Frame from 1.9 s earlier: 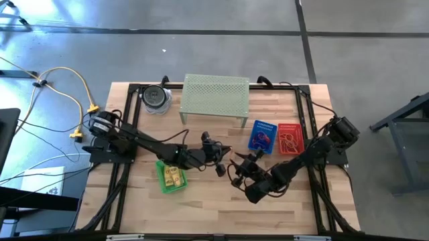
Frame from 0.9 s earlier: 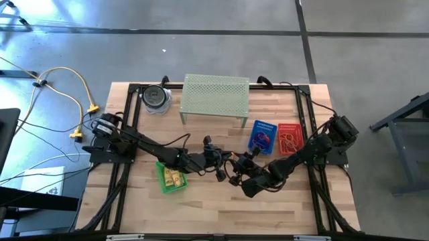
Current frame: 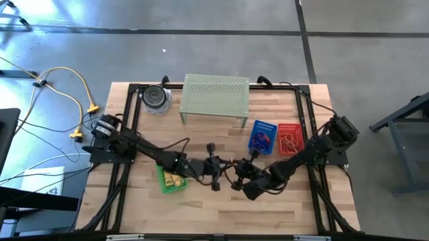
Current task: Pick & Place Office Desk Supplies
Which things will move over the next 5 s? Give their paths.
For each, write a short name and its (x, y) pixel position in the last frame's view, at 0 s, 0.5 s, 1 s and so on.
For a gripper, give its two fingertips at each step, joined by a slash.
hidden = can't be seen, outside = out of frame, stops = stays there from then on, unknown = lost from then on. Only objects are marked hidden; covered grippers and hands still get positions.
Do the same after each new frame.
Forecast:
robot's left gripper: (234, 163)/(234, 165) (232, 165)/(232, 172) (228, 173)/(228, 181) (227, 174)/(227, 181) (224, 178)/(224, 185) (225, 177)/(224, 185) (224, 179)/(223, 186) (221, 182)/(221, 189) (220, 191)/(218, 198) stops
robot's right gripper: (230, 160)/(230, 160) (237, 162)/(237, 162) (270, 154)/(270, 154) (286, 142)/(286, 142) (292, 140)/(292, 140) (287, 142)/(292, 138) (281, 143)/(286, 137) (283, 156)/(285, 149) (288, 156)/(291, 149) (287, 156)/(290, 149) (285, 157)/(286, 152)

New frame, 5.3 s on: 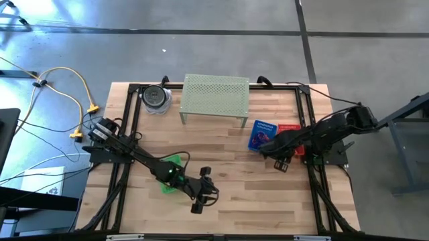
red plastic basket: (291, 140) (295, 141) (295, 139) (281, 127) (254, 104) (245, 94) (239, 94) (236, 94) stops
robot's left gripper: (219, 192)/(218, 199) (219, 193)/(217, 200) (218, 194)/(217, 201) (208, 198)/(206, 205) (198, 190)/(197, 197) (197, 189)/(196, 196) (195, 188)/(194, 196) (195, 188)/(194, 195) (194, 189)/(193, 197) (196, 185)/(195, 193) (200, 178)/(199, 186)
robot's right gripper: (287, 156)/(288, 152) (288, 154)/(288, 154) (291, 153)/(291, 153) (279, 145)/(279, 145) (253, 120)/(253, 120) (241, 108)/(241, 108) (236, 111)/(236, 110) (233, 110)/(233, 110) (232, 110)/(232, 104) (230, 114)/(229, 104) (234, 153)/(234, 143)

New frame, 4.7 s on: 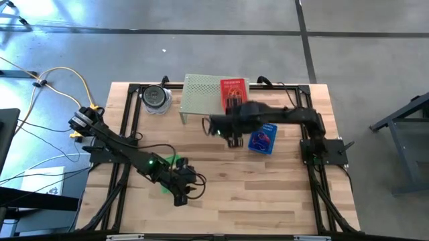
green plastic basket: (171, 174) (171, 174) (171, 174) (171, 174) (171, 174) (171, 174) (171, 173) (170, 172) (176, 154) (182, 135) (188, 116)
robot's left gripper: (197, 182)/(196, 189) (206, 177)/(205, 185) (190, 178)/(190, 186) (167, 198)/(166, 206) (169, 195)/(169, 202) (171, 190)/(172, 197) (171, 184)/(173, 191) (168, 186)/(169, 191) (166, 192)/(166, 192) (173, 186)/(173, 186) (181, 134)/(181, 134)
robot's right gripper: (231, 124)/(231, 114) (240, 167)/(240, 156) (251, 191)/(256, 181) (241, 185)/(246, 177) (230, 198)/(234, 187) (229, 195)/(233, 185) (229, 197)/(233, 187) (229, 198)/(233, 188) (230, 197)/(234, 187) (230, 196)/(234, 186) (229, 187)/(234, 178)

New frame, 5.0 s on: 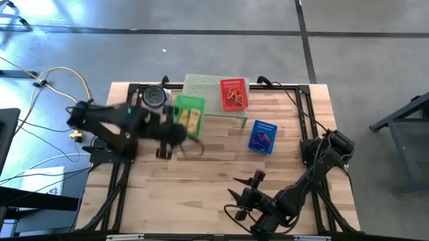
green plastic basket: (188, 116) (191, 103) (193, 90) (196, 92) (194, 90) stops
robot's left gripper: (181, 134)/(181, 134) (188, 108)/(188, 108) (188, 101)/(188, 101) (190, 104)/(190, 104) (189, 102)/(189, 103) (188, 94)/(188, 100) (190, 103)/(191, 109) (180, 141)/(178, 147) (184, 155)/(182, 160) (186, 160)/(186, 165) (188, 159)/(188, 165)
robot's right gripper: (229, 187)/(234, 178) (229, 187)/(233, 178) (229, 181)/(234, 172) (230, 182)/(234, 173) (230, 183)/(234, 174) (230, 183)/(234, 174) (233, 181)/(237, 172) (262, 172)/(267, 164) (268, 166)/(272, 159) (262, 159)/(265, 152) (258, 159)/(259, 154)

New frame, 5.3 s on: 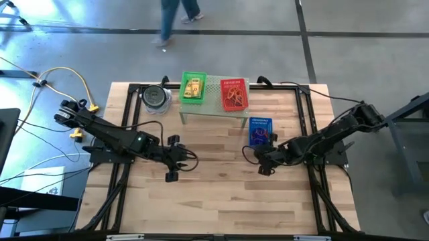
red plastic basket: (234, 94) (234, 94) (234, 94) (234, 94) (234, 94) (234, 94) (232, 94) (226, 94) (221, 94) (218, 94) (216, 94)
blue plastic basket: (261, 133) (261, 133) (261, 133) (261, 132) (263, 122) (266, 105) (258, 100) (251, 98) (246, 98) (242, 97) (241, 97)
orange rubber band: (234, 96) (234, 96) (234, 96) (234, 96) (234, 96) (234, 96) (232, 96) (227, 96) (222, 96) (218, 96) (217, 96)
robot's left gripper: (188, 159)/(188, 165) (188, 159)/(188, 165) (187, 160)/(187, 166) (185, 163)/(185, 169) (188, 164)/(187, 170) (187, 165)/(187, 171) (188, 165)/(187, 171) (188, 165)/(187, 171) (187, 166)/(187, 172) (186, 168)/(185, 174) (185, 170)/(184, 176)
robot's right gripper: (255, 155)/(256, 150) (263, 150)/(265, 145) (264, 148)/(266, 144) (262, 148)/(262, 148) (263, 143)/(263, 143) (266, 124)/(266, 124) (261, 114)/(261, 114) (253, 115)/(253, 115) (247, 114)/(247, 114) (242, 115)/(242, 115) (241, 114)/(241, 114)

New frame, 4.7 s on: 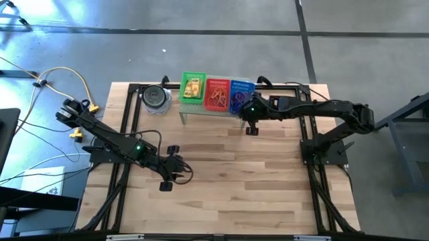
robot's left gripper: (186, 170)/(184, 176) (185, 170)/(184, 176) (185, 170)/(184, 176) (185, 170)/(184, 176) (185, 170)/(184, 176) (185, 169)/(184, 175) (181, 159)/(181, 165) (165, 137)/(165, 139) (154, 133)/(154, 133) (160, 137)/(160, 137) (161, 142)/(161, 142)
robot's right gripper: (242, 115)/(242, 115) (241, 115)/(241, 114) (241, 114)/(241, 114) (238, 114)/(239, 110) (231, 115)/(231, 110) (231, 121)/(232, 116) (241, 154)/(241, 149) (257, 169)/(257, 169) (272, 162)/(272, 162) (273, 154)/(273, 154) (271, 156)/(271, 156)

